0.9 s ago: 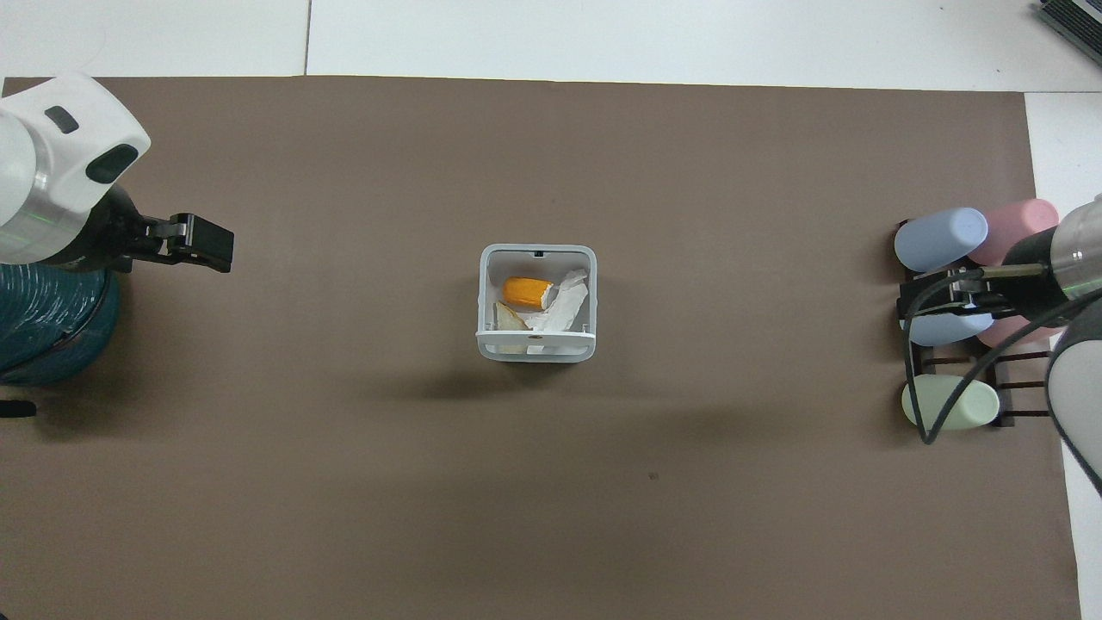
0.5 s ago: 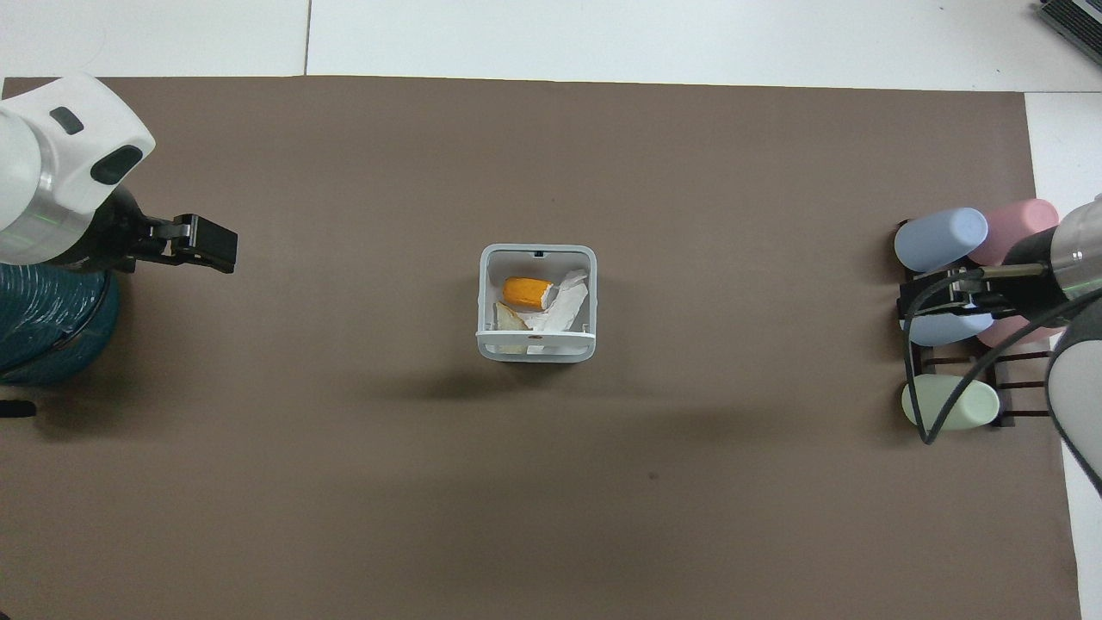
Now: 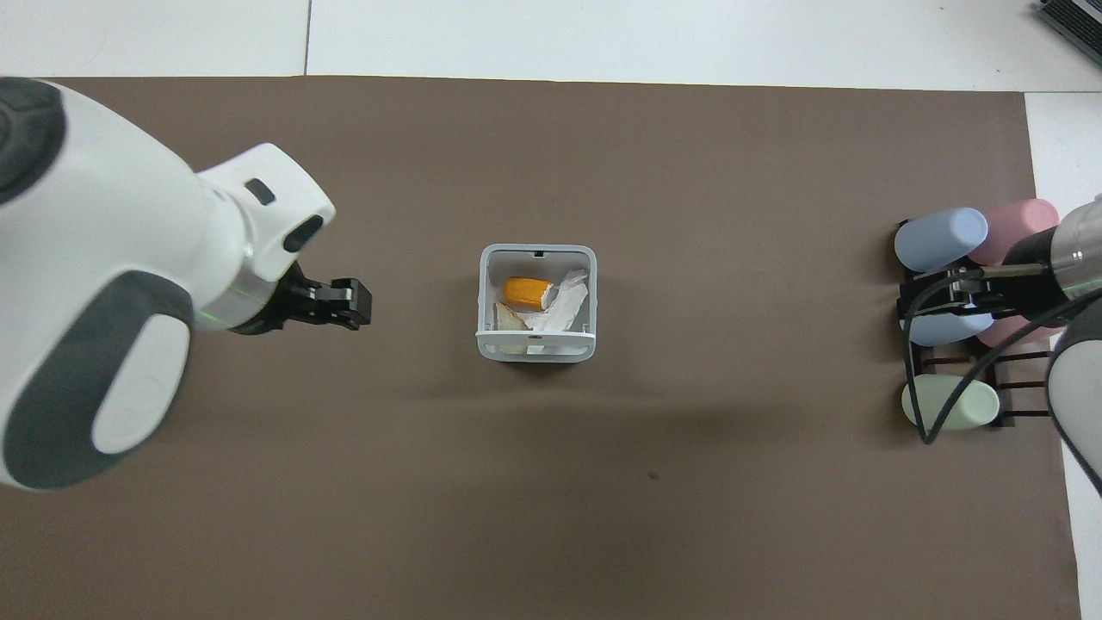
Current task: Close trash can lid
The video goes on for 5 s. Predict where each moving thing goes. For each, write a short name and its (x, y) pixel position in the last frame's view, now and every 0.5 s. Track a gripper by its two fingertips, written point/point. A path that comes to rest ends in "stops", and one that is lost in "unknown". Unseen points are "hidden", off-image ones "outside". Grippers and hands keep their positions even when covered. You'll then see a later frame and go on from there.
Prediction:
white trash can lid: (535, 343) (535, 342) (535, 334) (537, 313) (537, 303) stops
robot's left gripper: (352, 316)/(278, 315) (477, 368)/(476, 368) (524, 346)/(523, 346) (524, 286)/(523, 286) (531, 274)/(530, 274) (532, 273)/(532, 273) (519, 263)/(512, 265) (380, 223)/(362, 229) (210, 228)/(191, 232) (167, 243)/(115, 248) (179, 233)/(85, 231)

